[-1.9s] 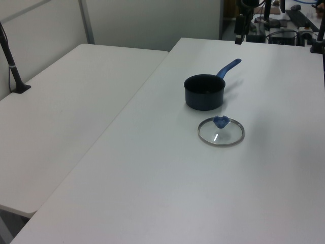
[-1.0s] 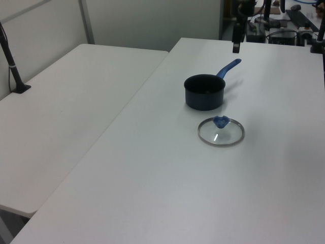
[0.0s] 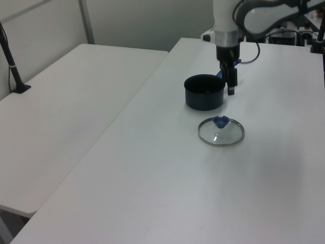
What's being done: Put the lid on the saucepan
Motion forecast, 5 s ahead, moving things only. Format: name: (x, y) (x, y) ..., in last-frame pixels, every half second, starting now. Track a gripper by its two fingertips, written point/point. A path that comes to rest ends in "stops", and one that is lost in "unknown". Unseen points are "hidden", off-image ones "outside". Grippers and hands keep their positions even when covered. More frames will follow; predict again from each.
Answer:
glass lid with blue knob: (221, 131) (221, 131) (221, 131) (221, 131) (221, 130) (220, 129) (221, 115) (221, 95) (221, 82) (216, 77) (207, 80)
gripper: (225, 83)/(231, 95) (222, 107)/(222, 121) (223, 116)/(224, 128) (218, 117)/(220, 129) (218, 120)/(219, 129) (217, 119)/(219, 128) (218, 106)/(220, 114) (223, 83)/(224, 91) (220, 70)/(220, 78) (219, 63)/(217, 70) (209, 68)/(206, 76)

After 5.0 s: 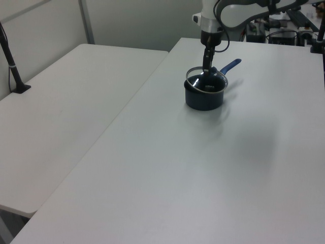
glass lid with blue knob: (207, 80) (204, 81) (202, 82) (203, 82) (203, 84) (200, 84) (200, 83) (201, 82) (202, 81) (204, 80) (206, 78)
gripper: (208, 68)/(206, 76) (206, 70)/(203, 77) (202, 71)/(200, 78) (202, 72)/(200, 80) (202, 74)/(200, 82) (197, 74)/(194, 82) (197, 73)/(194, 81) (198, 72)/(196, 79) (198, 71)/(196, 79) (201, 69)/(199, 76) (204, 66)/(202, 73)

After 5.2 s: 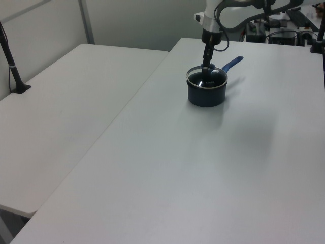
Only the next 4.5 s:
gripper: (206, 66)/(204, 73) (207, 69)/(206, 76) (208, 69)/(206, 76) (206, 69)/(204, 76) (205, 69)/(203, 76) (205, 69)/(203, 75) (206, 68)/(203, 74) (205, 58)/(201, 67) (229, 31)/(222, 39) (238, 31)/(232, 41)

